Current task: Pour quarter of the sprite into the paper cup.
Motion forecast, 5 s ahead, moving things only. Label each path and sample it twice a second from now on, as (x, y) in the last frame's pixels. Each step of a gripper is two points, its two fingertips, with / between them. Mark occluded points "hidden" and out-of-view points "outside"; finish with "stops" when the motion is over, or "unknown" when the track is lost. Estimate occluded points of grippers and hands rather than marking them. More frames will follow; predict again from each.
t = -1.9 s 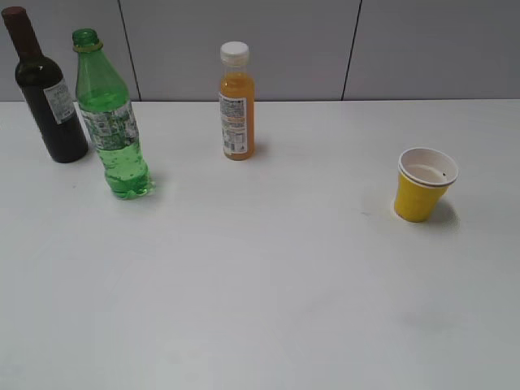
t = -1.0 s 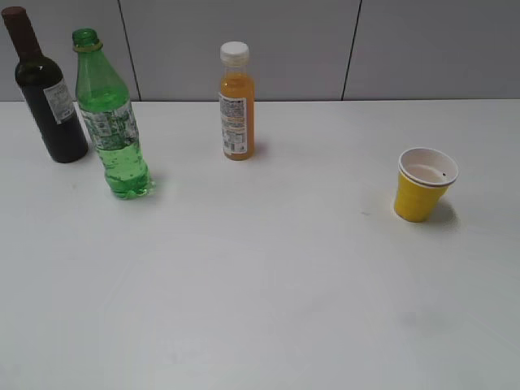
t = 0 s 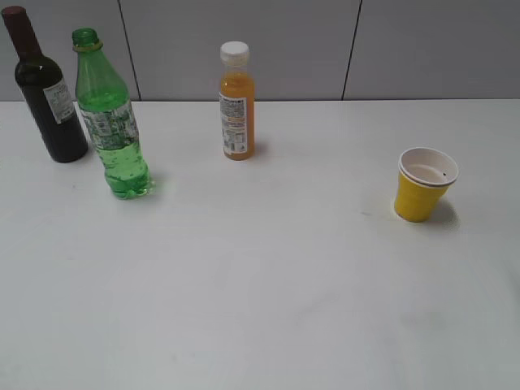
robot's right gripper: outside (498, 155)/outside (468, 181)/outside (449, 189)/(503, 187) (426, 238)/(476, 237) (413, 228)/(460, 227) (400, 203)/(444, 203) (395, 201)/(438, 201) (393, 193)/(436, 191) (390, 196)/(432, 193) (390, 191)/(428, 189)

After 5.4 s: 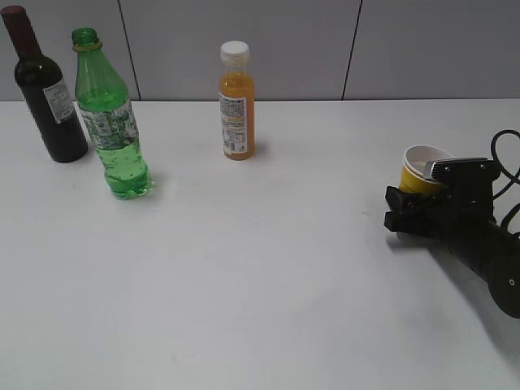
yellow paper cup: (426, 181) (417, 184) (370, 179) (299, 187) (232, 210) (219, 217) (219, 222) (220, 227) (221, 232) stops
robot's right gripper: (395, 192)/(424, 190) (398, 203)/(427, 200) (346, 201)/(369, 187) (254, 202)/(266, 175) (211, 239)/(220, 210) (200, 243)/(209, 216) (201, 257)/(208, 229) (213, 270)/(222, 231) (280, 254)/(293, 217) (343, 124)/(378, 105) (397, 92)/(441, 82)

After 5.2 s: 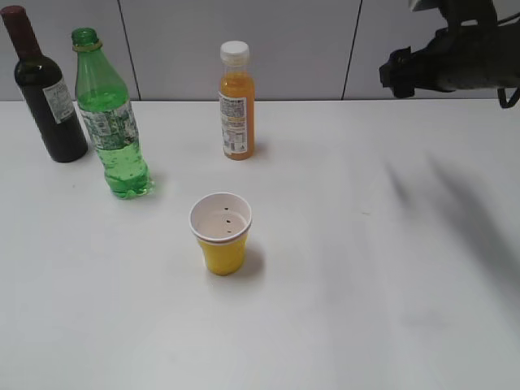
robot's right gripper: (398, 72)/(441, 64) (443, 60)/(489, 56) (500, 125)/outside outside outside outside outside stops

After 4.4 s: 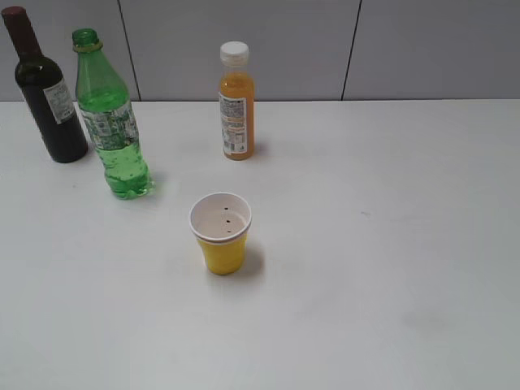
robot's left gripper: outside outside outside outside outside outside outside outside outside/(32, 95) (30, 117)/(85, 127) (46, 105)/(99, 110)

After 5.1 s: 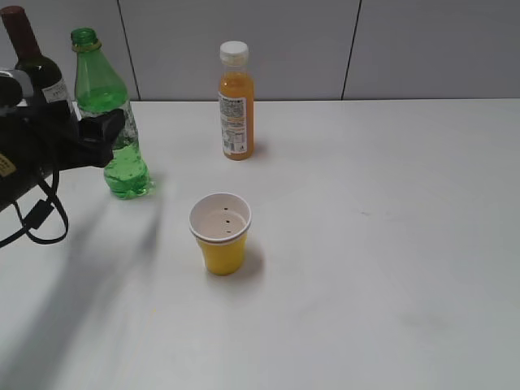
green Sprite bottle: (111, 120) (111, 120) (111, 119) (111, 117) (103, 108) (84, 101) (67, 112) (77, 126) (81, 137) (85, 150) (90, 172)
robot's left gripper: (51, 105)/(102, 110) (78, 112)/(125, 116) (89, 113)/(135, 117) (93, 114)/(134, 117) (97, 114)/(129, 116) (49, 106)/(86, 103) (36, 119)/(81, 123) (44, 130)/(92, 141) (44, 130)/(88, 152) (52, 136)/(88, 166) (63, 156)/(88, 188)

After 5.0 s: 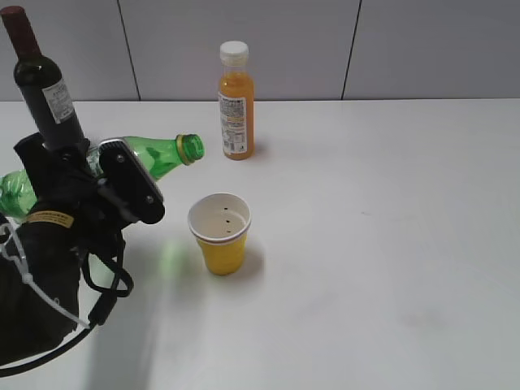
green Sprite bottle: (90, 171) (90, 182) (93, 181) (93, 194) (92, 193) (92, 193) (93, 194) (95, 197) (96, 198) (98, 197) (103, 177)
robot's left gripper: (62, 154)/(88, 186) (64, 165)/(86, 197) (69, 160)/(89, 194) (72, 170)/(88, 204) (73, 170)/(89, 204) (69, 170)/(84, 204) (74, 173)/(86, 207) (74, 173)/(84, 208) (74, 173)/(84, 208) (74, 173)/(86, 207) (80, 165)/(105, 195)

